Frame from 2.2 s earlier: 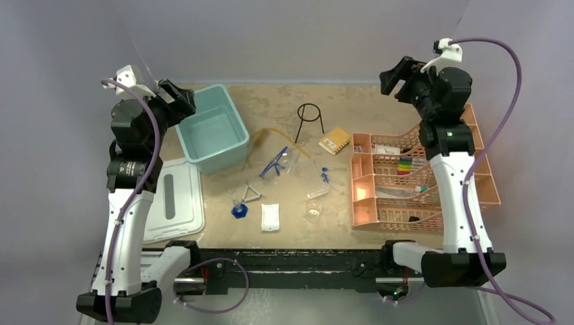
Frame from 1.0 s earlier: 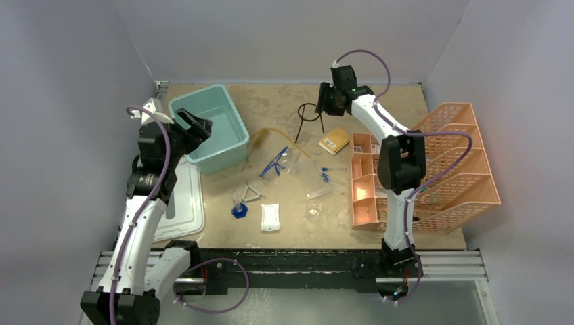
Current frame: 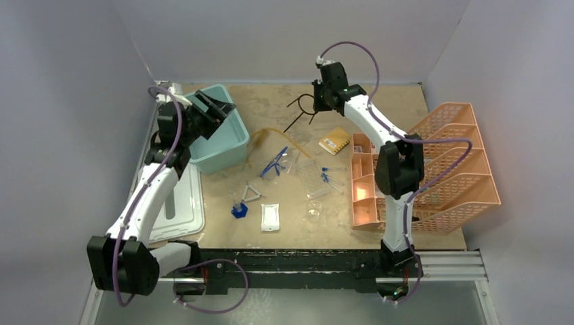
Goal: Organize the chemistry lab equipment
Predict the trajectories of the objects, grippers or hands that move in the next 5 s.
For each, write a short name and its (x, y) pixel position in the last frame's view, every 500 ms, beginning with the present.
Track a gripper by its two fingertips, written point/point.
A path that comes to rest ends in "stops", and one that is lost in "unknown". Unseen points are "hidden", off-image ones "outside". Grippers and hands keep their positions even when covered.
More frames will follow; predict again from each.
black wire tripod stand: (301, 110) (294, 105) (278, 101) (250, 96) (221, 92) (216, 101) (222, 106) (222, 107) (216, 113) (209, 117) (205, 119)
robot's left gripper: (223, 119)/(234, 106) (277, 106)/(289, 95) (289, 100)/(291, 99) (285, 97)/(286, 96) (224, 83)/(225, 82) (218, 95)/(218, 94) (223, 104)/(223, 103) (218, 97)/(218, 96) (216, 103)/(217, 97) (201, 118)/(206, 106) (188, 128)/(197, 115)
robot's right gripper: (314, 106)/(316, 106) (303, 91)/(305, 91) (301, 98)/(303, 98) (292, 94)/(306, 91) (298, 74)/(316, 72) (294, 86)/(311, 83) (300, 85)/(317, 83) (303, 84)/(320, 83) (303, 86)/(320, 84) stops

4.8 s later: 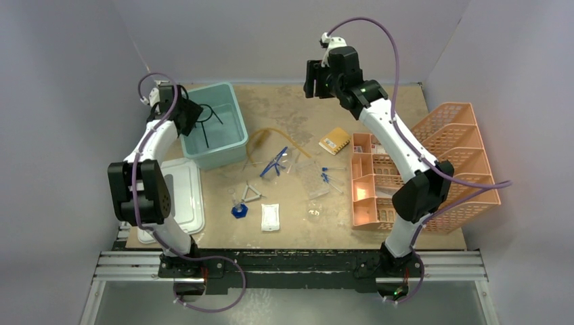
graduated cylinder with blue base: (237, 204) (237, 204) (237, 204) (237, 204) (237, 204) (237, 204) (237, 204) (242, 194) (258, 159) (267, 145) (270, 147)
robot's left gripper: (192, 125)/(200, 112) (198, 123)/(206, 116) (203, 127)/(211, 122) (199, 124)/(207, 119) (193, 111)/(205, 104) (169, 107)/(184, 98) (153, 117)/(168, 107) (161, 120)/(176, 110) (199, 109)/(213, 104) (257, 122)/(265, 125) (278, 137)/(280, 139)
robot's right gripper: (305, 87)/(322, 85) (307, 90)/(324, 89) (308, 96)/(324, 94) (312, 95)/(329, 93) (270, 131)/(287, 120) (232, 193)/(238, 174) (230, 200)/(232, 188) (227, 199)/(228, 195) (244, 148)/(246, 144) (273, 120)/(274, 118) (274, 121)/(274, 119)

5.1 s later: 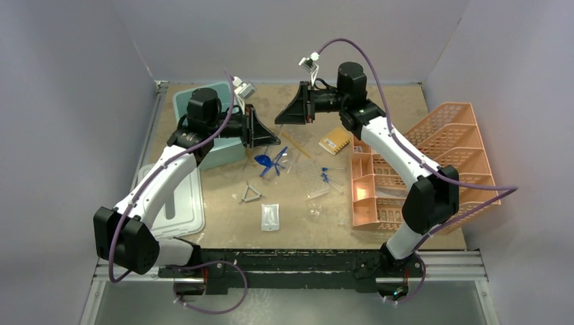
graduated cylinder with blue base: (270, 147) (256, 120) (219, 118) (226, 129) stops
robot's left gripper: (279, 138)/(280, 140) (259, 119)/(262, 119) (219, 108)/(223, 106) (226, 124)/(230, 122) (229, 131)/(232, 129) (227, 128)/(234, 125) (218, 111)/(228, 106) (199, 113)/(211, 108) (191, 124)/(204, 119) stops
robot's right gripper: (275, 121)/(275, 120) (288, 93)/(297, 90) (302, 88)/(315, 86) (303, 93)/(318, 91) (304, 96)/(318, 94) (308, 95)/(323, 94) (308, 105)/(322, 103) (274, 135)/(279, 136) (261, 140)/(266, 143) (251, 147)/(258, 150) (253, 148)/(257, 150)

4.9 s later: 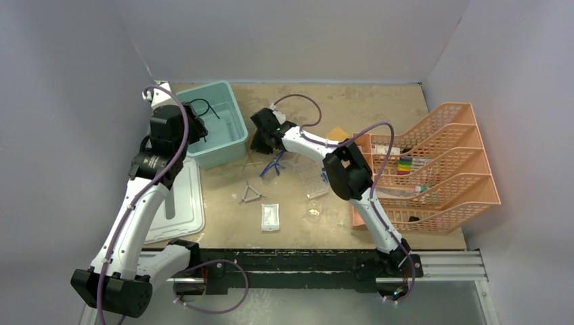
test tube brush with tan bristles: (253, 151) (255, 151) (272, 99) (272, 93) (266, 95) (263, 97) (220, 93) (224, 108) (229, 121) stops
robot's left gripper: (188, 126)/(201, 120) (190, 126)/(203, 120) (210, 124)/(225, 118) (233, 118)/(246, 112) (260, 120)/(267, 117) (263, 117)/(264, 117) (227, 111)/(228, 110) (228, 127)/(229, 127) (230, 128)/(235, 125) (221, 109)/(229, 105) (214, 111)/(224, 107)
robot's right gripper: (253, 148)/(257, 150) (256, 148)/(256, 148) (269, 104)/(269, 104) (269, 97)/(269, 97) (263, 100)/(263, 100) (260, 103)/(262, 104) (274, 95)/(286, 99) (290, 100)/(303, 103) (294, 100)/(306, 102) (279, 115)/(291, 114) (259, 143)/(268, 141)

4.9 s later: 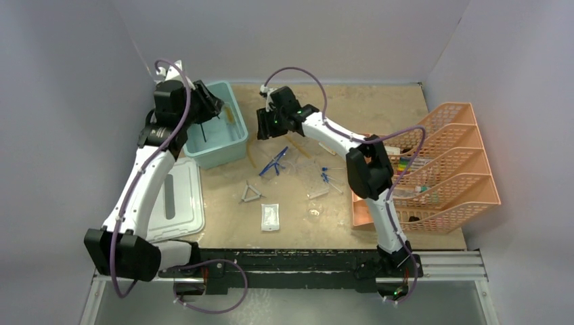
clear plastic pipette: (271, 154) (271, 154) (270, 154) (270, 151) (269, 139) (263, 129) (257, 124) (255, 122) (253, 121) (243, 124) (232, 126)
robot's left gripper: (213, 106)/(222, 102) (216, 121)/(225, 119) (216, 122)/(226, 120) (215, 125)/(225, 123) (215, 126)/(225, 123) (227, 119)/(238, 114) (250, 112)/(260, 107) (253, 116)/(258, 111) (255, 114)/(256, 113) (233, 98)/(234, 98) (228, 120)/(229, 120)
robot's right gripper: (259, 137)/(268, 134) (263, 150)/(270, 147) (264, 152)/(268, 150) (266, 154)/(266, 154) (265, 133)/(265, 133) (266, 119)/(266, 119) (258, 126)/(258, 126) (256, 127)/(256, 127) (254, 127)/(255, 127) (270, 111)/(281, 108) (282, 114)/(295, 111)

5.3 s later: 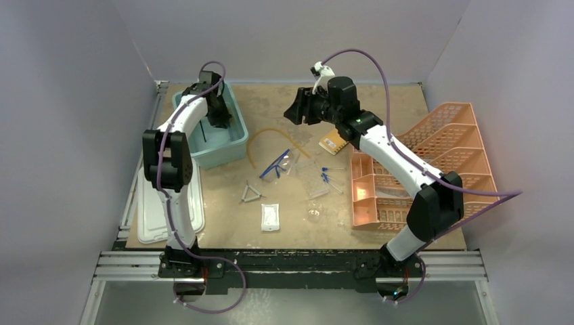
robot's left gripper: (228, 126)/(229, 126) (231, 127)/(233, 126) (227, 126)/(237, 121) (227, 108)/(237, 103) (250, 126)/(261, 125) (253, 136)/(263, 135) (243, 133)/(254, 131) (233, 132)/(248, 128) (230, 135)/(250, 130) (275, 163)/(292, 166) (299, 196)/(320, 206)
robot's right gripper: (286, 113)/(298, 111) (286, 114)/(298, 112) (287, 113)/(300, 111) (295, 112)/(306, 111) (293, 139)/(305, 139) (289, 158)/(297, 157) (285, 156)/(296, 152) (297, 175)/(315, 170) (319, 202)/(329, 200) (315, 203)/(330, 202) (341, 183)/(359, 190)

